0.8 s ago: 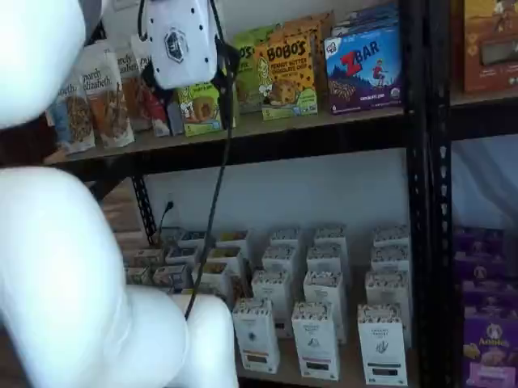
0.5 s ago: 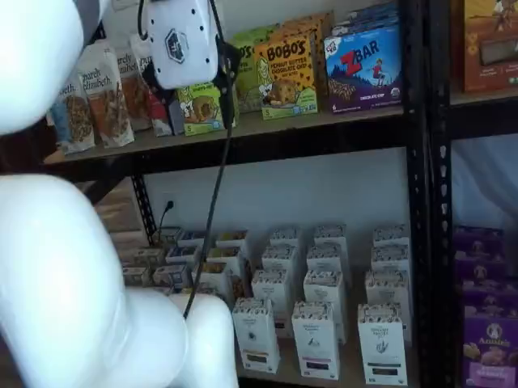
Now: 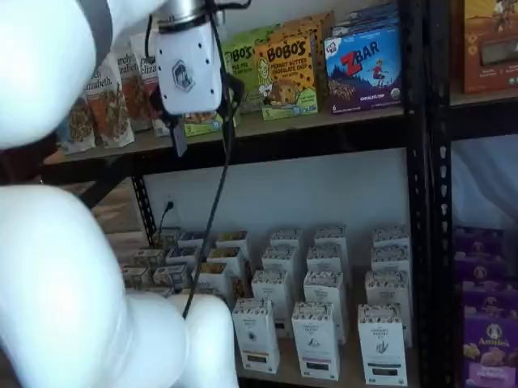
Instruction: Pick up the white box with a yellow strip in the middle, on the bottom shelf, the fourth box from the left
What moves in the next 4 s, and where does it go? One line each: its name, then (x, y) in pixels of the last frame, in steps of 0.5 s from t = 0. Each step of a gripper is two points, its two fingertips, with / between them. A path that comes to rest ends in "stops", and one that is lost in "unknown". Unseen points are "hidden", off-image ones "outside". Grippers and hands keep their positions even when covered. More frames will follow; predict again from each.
gripper: (183, 147)/(228, 145) (192, 187)/(234, 185) (196, 210)/(235, 209) (199, 234)/(236, 233) (204, 253)/(238, 253) (208, 266)/(240, 265) (211, 276)/(241, 276) (214, 283)/(244, 284) (220, 291)/(249, 290)

